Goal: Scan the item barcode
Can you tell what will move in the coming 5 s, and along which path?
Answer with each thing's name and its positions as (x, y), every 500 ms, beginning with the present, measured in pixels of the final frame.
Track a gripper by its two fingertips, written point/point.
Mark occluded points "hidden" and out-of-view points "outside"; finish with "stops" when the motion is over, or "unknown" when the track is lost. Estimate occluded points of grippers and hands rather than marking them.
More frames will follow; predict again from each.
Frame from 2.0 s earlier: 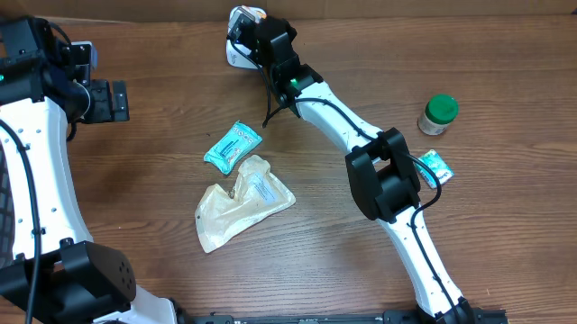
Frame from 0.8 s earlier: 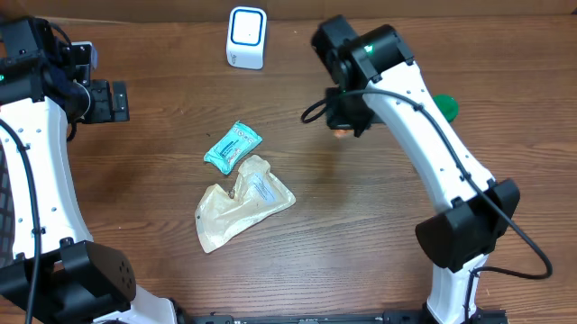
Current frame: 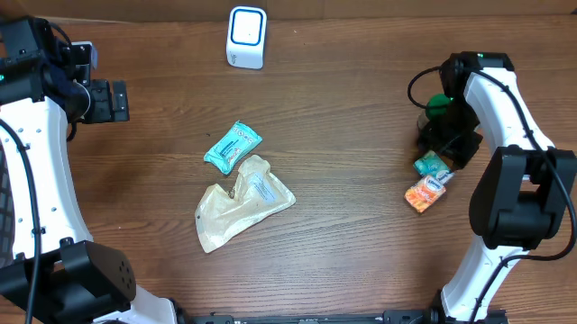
beige and brown snack pouch: (242, 203) (242, 203) (242, 203) (241, 203) (241, 202) (242, 201) (243, 201) (252, 200) (217, 189) (241, 195) (249, 197)
robot's right gripper: (424, 158)/(448, 171) (311, 140)/(328, 144) (229, 201)/(244, 197) (212, 236)/(231, 228) (279, 204)/(308, 198) (267, 173)/(290, 172) (236, 203)/(260, 205) (262, 201)/(262, 201) (223, 173)/(223, 173) (255, 191)/(261, 187) (286, 173)/(297, 173)

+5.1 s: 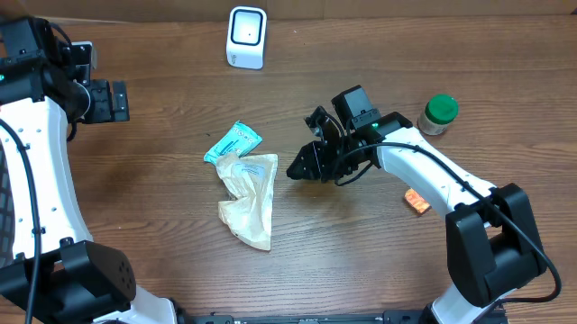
beige and brown snack pouch: (249, 197) (249, 197) (249, 197) (251, 198) (249, 196) (248, 171) (245, 156) (245, 157) (246, 164) (268, 183) (285, 178)
robot's left gripper: (75, 111)/(127, 107) (148, 115)/(170, 108) (211, 175)/(239, 173) (231, 176)/(263, 178) (244, 175)/(251, 175) (242, 146)/(246, 144) (243, 141)/(245, 140) (243, 141)/(243, 141) (242, 140)/(242, 140) (235, 136)/(235, 136) (233, 139)/(236, 138)
robot's right gripper: (291, 174)/(303, 174) (298, 183)/(315, 181) (296, 183)/(317, 180) (296, 183)/(317, 180) (296, 183)/(317, 180) (278, 168)/(300, 174) (250, 169)/(269, 177) (241, 171)/(259, 176) (253, 181)/(253, 181) (284, 215)/(284, 215) (300, 198)/(318, 189)

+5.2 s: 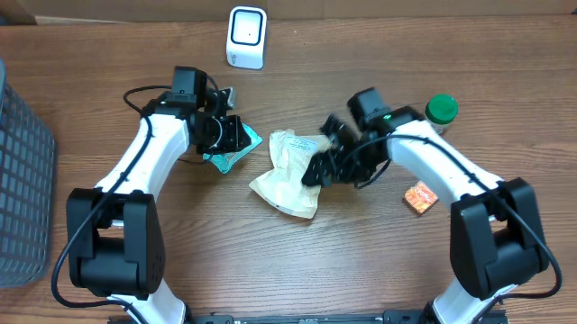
beige and brown snack pouch: (291, 174) (290, 173) (286, 170) (308, 162) (327, 132) (321, 158) (324, 175) (323, 178) (324, 175) (330, 168) (339, 159)
robot's left gripper: (242, 142)/(248, 141) (271, 146)/(277, 147) (272, 160)/(276, 161) (259, 164)/(259, 164) (229, 106)/(234, 107) (219, 108)/(225, 109) (226, 114)/(230, 114) (286, 127)/(288, 128) (300, 139)/(300, 139) (297, 153)/(300, 154) (297, 155)/(298, 155)
robot's right gripper: (306, 187)/(330, 182) (309, 167)/(326, 176) (296, 172)/(300, 174) (327, 157)/(327, 157) (347, 146)/(347, 146) (321, 176)/(329, 162) (276, 167)/(314, 142) (326, 164)/(326, 164) (323, 164)/(323, 164) (328, 164)/(330, 165) (350, 169)/(350, 170)

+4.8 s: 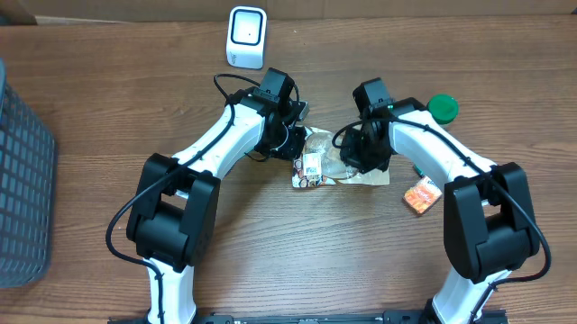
beige and brown snack pouch: (338, 159) (341, 157) (339, 161) (339, 162) (348, 158) (348, 158) (348, 158) (340, 158) (328, 160) (325, 163) (319, 162)
robot's left gripper: (296, 154)/(299, 155) (295, 137)/(296, 137) (337, 145)/(337, 145) (325, 156)/(326, 156) (284, 130)/(285, 130) (261, 108)/(270, 109) (162, 87)/(177, 84) (127, 91)/(168, 81) (132, 88)/(173, 79) stops
robot's right gripper: (348, 165)/(351, 166) (342, 136)/(344, 136) (347, 141)/(347, 141) (365, 151)/(365, 151) (352, 170)/(364, 173) (360, 155)/(388, 161) (355, 159)/(380, 163) (350, 155)/(368, 158) (342, 164)/(345, 164) (344, 161)/(344, 161) (326, 160)/(326, 160)

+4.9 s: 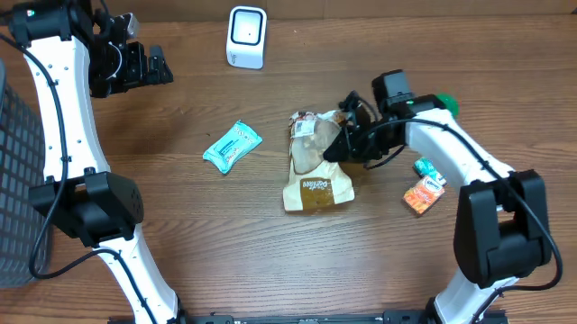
beige and brown snack pouch: (317, 161) (324, 167) (325, 167) (324, 167) (324, 167) (324, 167) (324, 167) (333, 170) (332, 170) (327, 172) (325, 172)
robot's left gripper: (131, 88)/(173, 79) (131, 88)/(173, 78) (131, 88)/(173, 78) (129, 72)/(171, 62) (218, 89)/(218, 89) (303, 139)/(303, 139) (301, 156)/(301, 156) (315, 155)/(315, 155) stops
robot's right gripper: (328, 157)/(328, 157) (331, 162)/(331, 162) (334, 163)/(334, 163) (331, 160)/(331, 160) (330, 160)/(330, 160) (328, 158)/(328, 158) (317, 161)/(337, 161) (353, 150)/(370, 156) (352, 162)/(368, 169) (327, 181)/(338, 187) (331, 179)/(332, 180)

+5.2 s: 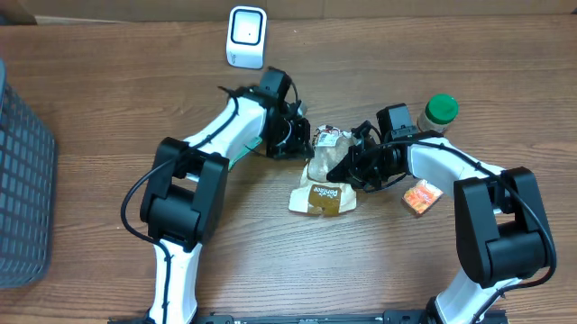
beige and brown snack pouch: (325, 172) (324, 163) (316, 161) (307, 163) (300, 157) (301, 156) (304, 151) (310, 149) (317, 77) (320, 14) (273, 26)
robot's left gripper: (311, 153)/(311, 153) (231, 88)/(232, 88) (136, 93)/(143, 90) (114, 102)/(153, 87) (109, 104)/(149, 89) stops
robot's right gripper: (331, 179)/(331, 179) (330, 169)/(330, 169) (312, 175)/(312, 175) (310, 166)/(310, 166) (307, 166)/(307, 166) (313, 163)/(313, 163) (315, 160)/(315, 160) (320, 157)/(320, 157) (327, 44)/(327, 44) (316, 15)/(316, 15) (291, 33)/(291, 33)

